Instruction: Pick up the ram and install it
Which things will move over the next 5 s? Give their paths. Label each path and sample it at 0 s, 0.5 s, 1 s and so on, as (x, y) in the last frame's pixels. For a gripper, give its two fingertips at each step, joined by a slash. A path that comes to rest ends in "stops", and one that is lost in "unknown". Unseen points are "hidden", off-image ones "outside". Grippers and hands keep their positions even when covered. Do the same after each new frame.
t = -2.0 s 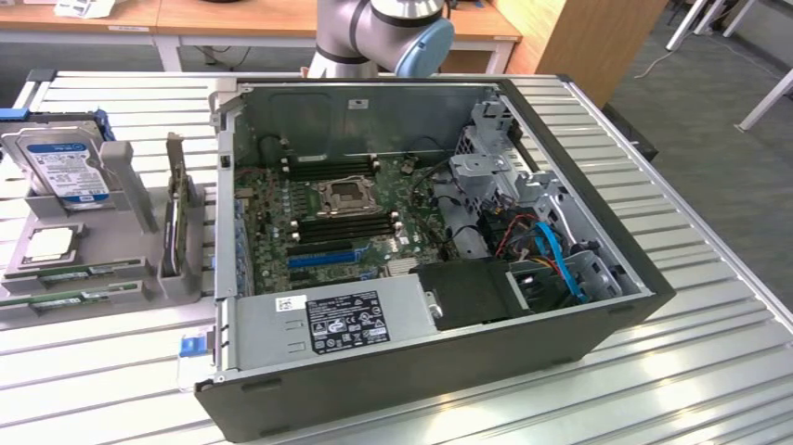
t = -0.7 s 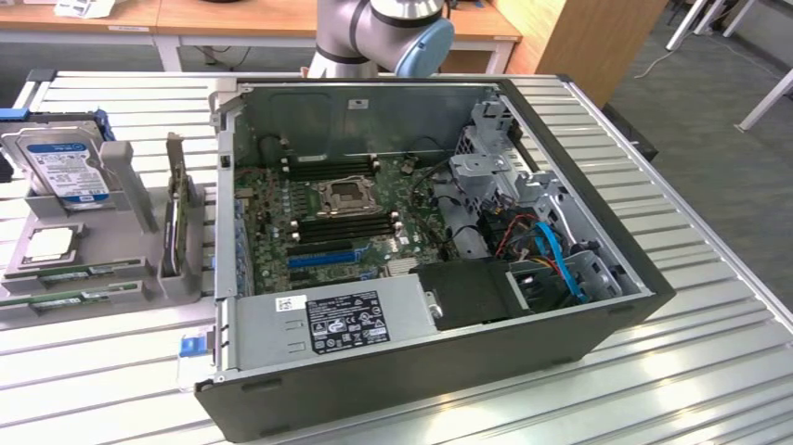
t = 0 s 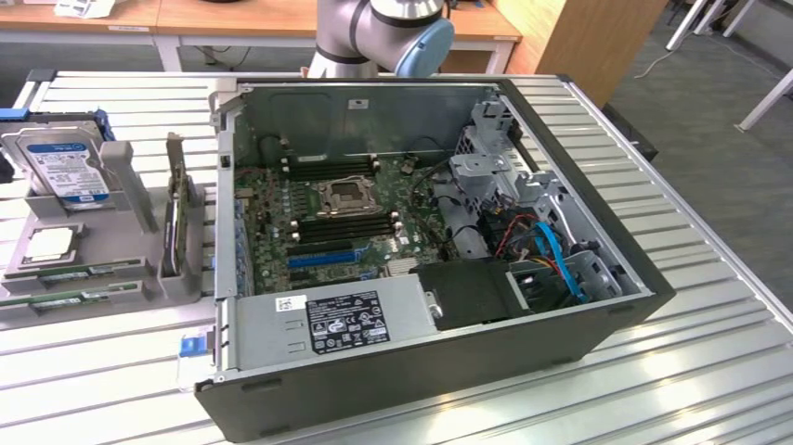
black robot gripper: (1, 182)/(9, 174) (2, 182)/(9, 174) (2, 182)/(10, 174) (2, 182)/(10, 174) (2, 182)/(10, 174) (3, 182)/(10, 175) (3, 184)/(12, 176) (6, 188)/(16, 180) (11, 195)/(21, 185) (14, 199)/(24, 189) (19, 206)/(29, 196)

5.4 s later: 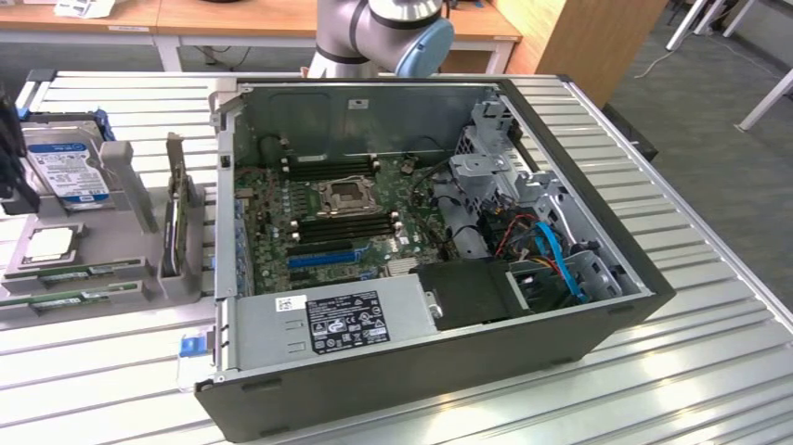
black robot gripper: (22, 213)/(33, 201) (25, 217)/(36, 205) (29, 221)/(39, 209) (31, 224)/(41, 213) (33, 226)/(43, 215) (33, 228)/(44, 216) (33, 230)/(45, 216) (32, 232)/(45, 215) (31, 237)/(44, 218) (29, 242)/(43, 222) (28, 245)/(42, 224)

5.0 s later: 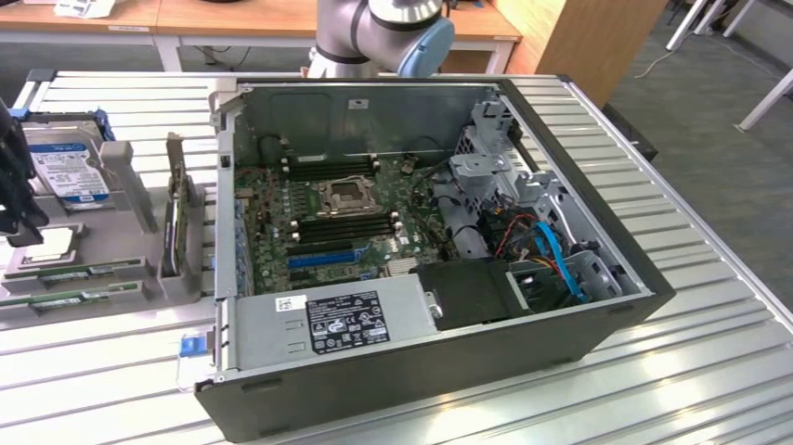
black robot gripper: (28, 245)/(42, 224) (30, 246)/(44, 225) (32, 250)/(45, 229) (37, 257)/(48, 236) (41, 263)/(52, 242) (45, 268)/(56, 247) (48, 273)/(59, 252) (52, 279)/(61, 257) (55, 282)/(64, 260) stops

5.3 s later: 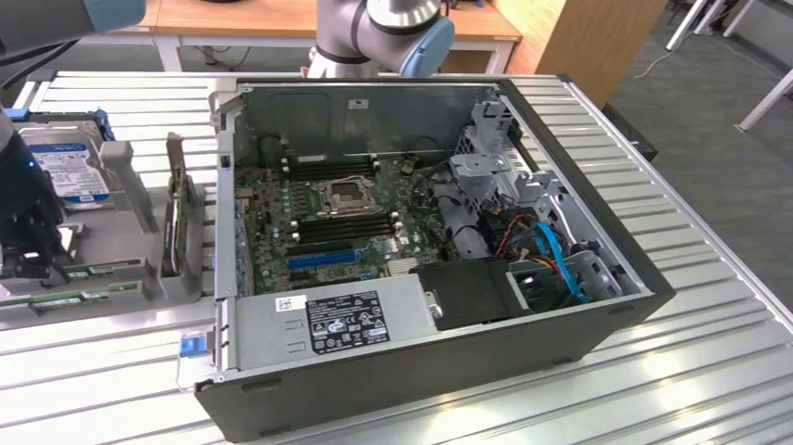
black robot gripper: (55, 286)/(63, 263) (54, 287)/(63, 265) (54, 289)/(63, 267) (54, 291)/(63, 268) (54, 292)/(64, 270) (56, 294)/(65, 272) (58, 295)/(67, 274) (60, 297)/(68, 276) (62, 299)/(71, 278) (66, 301)/(73, 279) (68, 302)/(75, 279)

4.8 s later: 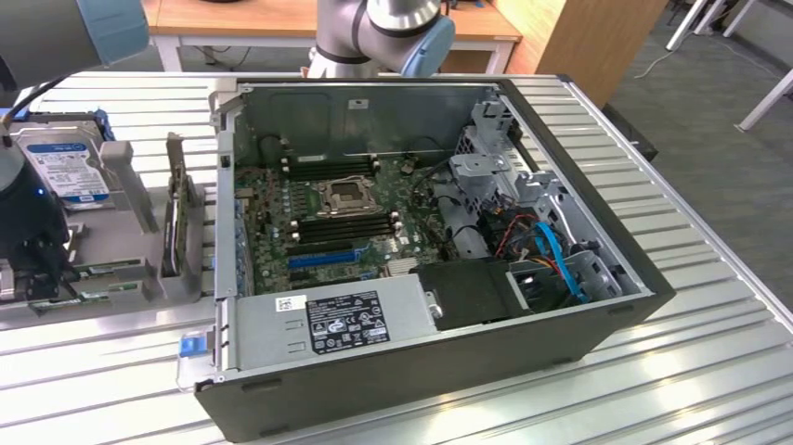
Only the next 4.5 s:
black robot gripper: (68, 302)/(74, 279) (69, 302)/(75, 279) (71, 301)/(77, 279) (75, 301)/(81, 279) (79, 300)/(85, 278) (82, 299)/(88, 278) stops

